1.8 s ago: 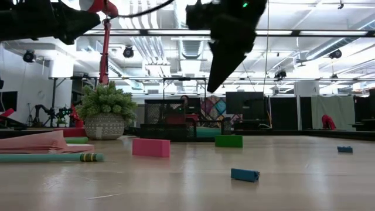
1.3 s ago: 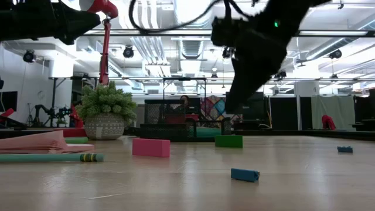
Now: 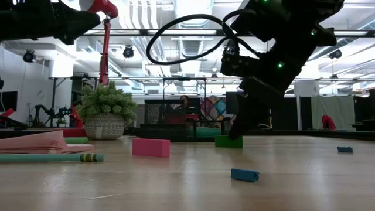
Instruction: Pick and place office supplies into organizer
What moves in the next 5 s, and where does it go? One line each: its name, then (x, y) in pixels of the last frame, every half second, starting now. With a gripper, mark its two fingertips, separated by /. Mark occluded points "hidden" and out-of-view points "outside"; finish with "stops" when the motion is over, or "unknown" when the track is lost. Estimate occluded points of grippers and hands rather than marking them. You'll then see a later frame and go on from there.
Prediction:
green eraser: (229, 141) (229, 141) (229, 141) (229, 141) (229, 141) (229, 141) (227, 140) (222, 136) (207, 123) (188, 107) (176, 91)
robot's right gripper: (230, 138)/(232, 136) (232, 142)/(234, 139) (230, 143)/(233, 140) (231, 144)/(233, 142) (232, 144)/(233, 143) (233, 144)/(233, 144) (233, 144)/(233, 143) (228, 140)/(229, 140) (214, 128)/(214, 127) (192, 110)/(192, 110) (177, 90)/(177, 90)

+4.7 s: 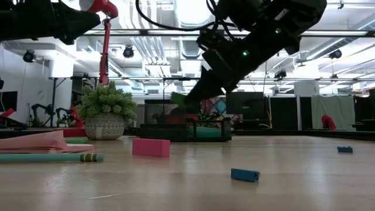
green eraser: (182, 101) (172, 84) (170, 84) (167, 83) (160, 103) (154, 119) (156, 121) (157, 122) (157, 122) (158, 124) (159, 134)
robot's right gripper: (185, 102)/(185, 102) (175, 88)/(176, 88) (168, 81)/(168, 81) (170, 85)/(171, 85) (160, 100)/(161, 100) (161, 122)/(162, 122) stops

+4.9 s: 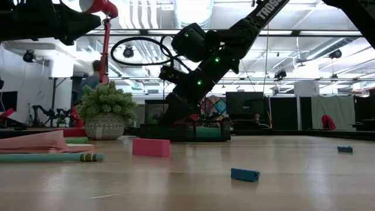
robot's right gripper: (161, 125)/(163, 124) (158, 123)/(162, 120) (155, 118)/(160, 116) (149, 97)/(154, 98) (149, 90)/(154, 93) (152, 100)/(159, 102) (155, 133)/(166, 132) (154, 135)/(167, 133) (153, 158)/(166, 152) (151, 151)/(163, 146) (154, 152)/(161, 149)

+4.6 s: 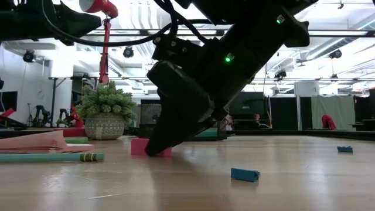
pink eraser: (151, 148) (154, 147) (156, 147) (154, 139) (151, 120) (156, 116) (161, 120) stops
robot's right gripper: (151, 151)/(163, 146) (155, 152)/(160, 150) (158, 151)/(158, 151) (146, 134)/(147, 134) (151, 118)/(152, 117) (159, 116)/(160, 115) (164, 119)/(164, 119) (164, 121)/(164, 120) (163, 123)/(163, 123) (164, 122)/(164, 122) (164, 123)/(165, 121)

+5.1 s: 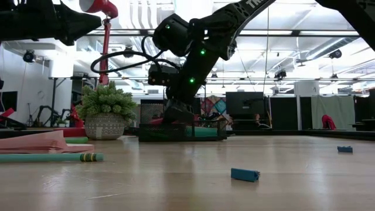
pink eraser: (161, 123) (162, 124) (167, 131) stops
blue binder clip: (345, 149) (345, 149) (345, 149) (345, 149) (345, 149) (345, 149) (345, 149) (345, 149) (345, 149) (349, 149) (358, 147)
robot's right gripper: (164, 124)/(165, 120) (165, 125)/(165, 118) (164, 121)/(166, 114) (164, 114)/(165, 107) (197, 93)/(201, 92) (258, 86)/(263, 86) (318, 110)/(325, 107) (352, 129)/(363, 124) (323, 134)/(334, 132) (336, 143)/(346, 142) (346, 151)/(362, 149)

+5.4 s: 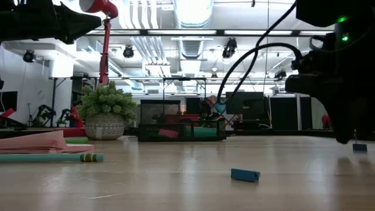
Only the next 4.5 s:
blue binder clip: (359, 147) (359, 149) (359, 149) (359, 149) (359, 149) (359, 149) (358, 149) (360, 148) (360, 146) (349, 142)
robot's right gripper: (343, 142)/(360, 138) (343, 128)/(356, 122) (353, 133)/(374, 128) (338, 135)/(362, 134) (342, 139)/(364, 139) (345, 153)/(368, 154) (348, 154)/(363, 154) (353, 155)/(362, 155) (354, 146)/(362, 146) (329, 137)/(336, 137)

